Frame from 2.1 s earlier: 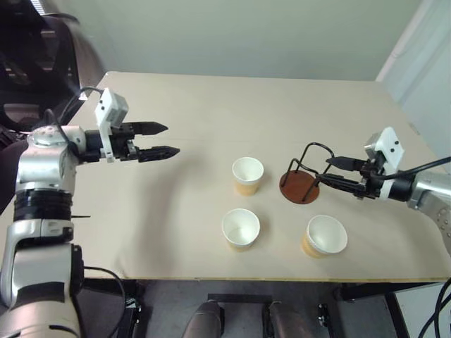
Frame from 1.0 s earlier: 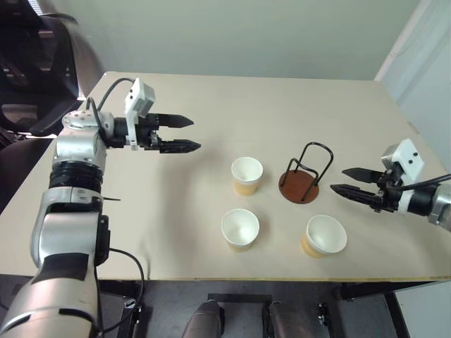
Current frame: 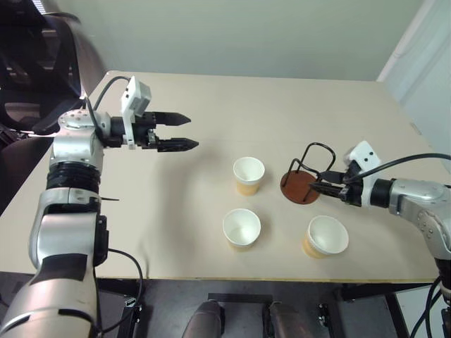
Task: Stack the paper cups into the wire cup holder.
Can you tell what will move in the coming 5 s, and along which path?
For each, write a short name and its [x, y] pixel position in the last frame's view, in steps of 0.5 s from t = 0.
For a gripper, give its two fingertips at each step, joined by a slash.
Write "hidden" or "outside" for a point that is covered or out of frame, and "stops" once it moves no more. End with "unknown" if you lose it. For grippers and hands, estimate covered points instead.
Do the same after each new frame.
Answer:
wire cup holder with wooden base: [305, 177] [306, 175] [294, 182] [287, 184] [289, 180] stops
left gripper: [192, 120]/[199, 144] [192, 119]/[199, 144] [190, 119]/[198, 142] [188, 118]/[197, 142] [188, 118]/[197, 142] [189, 117]/[197, 142] [189, 117]/[197, 142] [190, 118]/[197, 142] [199, 122]/[205, 146] [207, 126]/[214, 149] [212, 133]/[216, 157]
right gripper: [317, 175]/[309, 184] [318, 178]/[316, 181] [308, 183]/[305, 186] [301, 184]/[299, 188] [304, 182]/[303, 186] [301, 181]/[300, 185] [307, 177]/[305, 189] [316, 171]/[314, 194] [348, 150]/[340, 174] [356, 177]/[350, 204] [344, 189]/[338, 216]

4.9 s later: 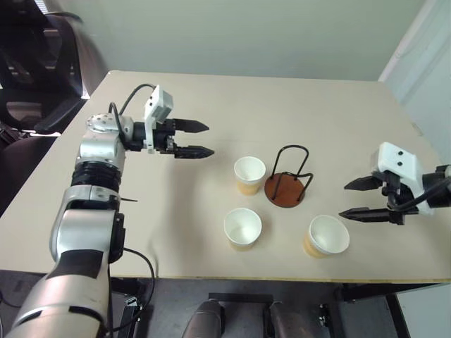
yellow and white paper cup: [325, 237] [325, 237] [325, 237] [325, 237] [325, 237] [325, 237] [326, 236] [328, 235] [330, 224] [350, 192] [345, 139]
left gripper: [210, 129]/[215, 152] [221, 149]/[218, 177] [225, 149]/[219, 180] [225, 149]/[220, 179] [225, 148]/[218, 178] [226, 148]/[221, 178] [228, 146]/[222, 177] [227, 146]/[221, 176] [226, 146]/[221, 176] [222, 146]/[217, 175] [227, 146]/[222, 176]
right gripper: [344, 187]/[338, 214] [342, 195]/[338, 222] [339, 203]/[333, 229] [334, 204]/[329, 230] [348, 183]/[343, 209] [345, 224]/[350, 258] [344, 227]/[350, 261] [337, 232]/[341, 258] [340, 234]/[339, 241] [362, 199]/[359, 206] [357, 147]/[352, 156]

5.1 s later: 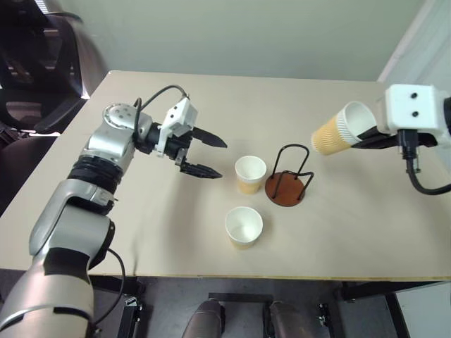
yellow and white paper cup: [344, 129] [325, 142] [310, 154] [291, 175] stops
left gripper: [228, 146]/[223, 176] [228, 146]/[223, 175] [227, 144]/[223, 174] [226, 142]/[222, 173] [224, 147]/[218, 179] [224, 147]/[216, 179] [218, 141]/[213, 173] stops
right gripper: [357, 137]/[351, 146] [338, 149]/[333, 157] [324, 153]/[321, 165] [304, 139]/[303, 164] [289, 127]/[283, 151] [285, 142]/[281, 166] [257, 155]/[256, 178] [244, 160]/[242, 184] [240, 164]/[240, 187] [244, 171]/[243, 187] [247, 177]/[247, 187]

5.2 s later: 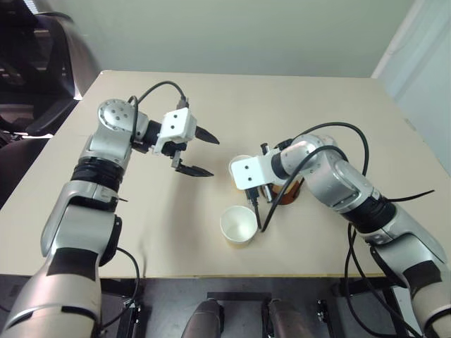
yellow and white paper cup: [245, 173] [247, 160] [254, 145] [279, 136] [300, 144] [300, 155] [296, 166] [292, 175] stops
left gripper: [220, 144]/[214, 175] [220, 144]/[215, 175] [221, 144]/[216, 175] [221, 144]/[216, 175] [221, 144]/[216, 175] [221, 144]/[217, 175] [222, 144]/[217, 175] [226, 149]/[220, 180] [231, 156]/[222, 187] [234, 159]/[221, 191] [234, 177]/[214, 209]
right gripper: [248, 180]/[248, 187] [253, 167]/[252, 173] [259, 150]/[257, 157] [284, 137]/[281, 146] [305, 145]/[301, 154] [309, 159]/[306, 168] [302, 156]/[301, 177] [299, 156]/[302, 194] [296, 175]/[303, 214] [291, 185]/[298, 224] [313, 176]/[315, 215]

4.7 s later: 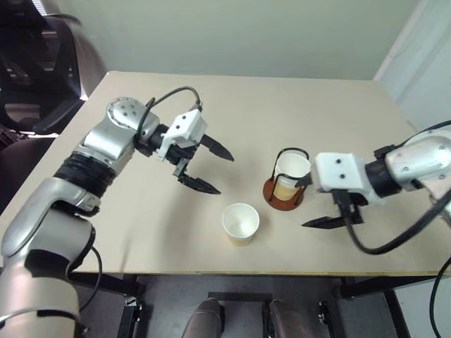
yellow and white paper cup: [242, 228] [242, 228] [242, 228] [242, 228] [246, 225] [246, 225] [246, 225] [246, 224] [247, 216] [240, 201] [244, 169]
left gripper: [234, 161]/[221, 193] [233, 189]/[209, 220] [239, 184]/[208, 208] [237, 189]/[203, 209] [248, 198]/[211, 211] [245, 211]/[207, 220] [246, 218]/[209, 223] [247, 224]/[217, 225] [237, 213]/[233, 217] [230, 202]/[225, 208] [235, 176]/[233, 182]
right gripper: [295, 185]/[302, 225] [325, 170]/[323, 208] [334, 170]/[333, 208] [348, 177]/[351, 215] [359, 173]/[362, 211] [360, 171]/[363, 209] [358, 172]/[360, 210] [352, 175]/[354, 213] [343, 181]/[347, 219] [321, 179]/[328, 219] [344, 165]/[345, 200]

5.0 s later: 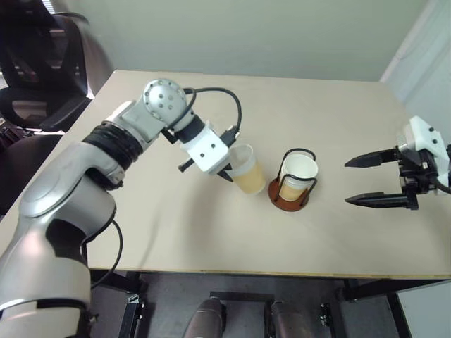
yellow and white paper cup: [244, 169] [251, 153] [271, 137] [277, 142] [279, 142] [279, 141] [283, 139] [299, 134] [307, 132] [308, 138] [306, 142]
left gripper: [235, 176]/[233, 182] [243, 163]/[241, 168] [263, 148]/[261, 154] [268, 151]/[266, 157] [270, 151]/[268, 157] [270, 151]/[268, 157] [273, 149]/[271, 155] [289, 145]/[287, 151] [297, 144]/[294, 149] [299, 149]/[295, 154] [296, 152]/[292, 156]
right gripper: [344, 165]/[345, 200] [370, 171]/[373, 206] [373, 165]/[378, 203] [369, 166]/[372, 202] [376, 153]/[378, 189] [382, 130]/[378, 167] [384, 114]/[378, 153] [376, 113]/[374, 155] [393, 101]/[391, 144] [396, 97]/[394, 141] [394, 96]/[393, 140]

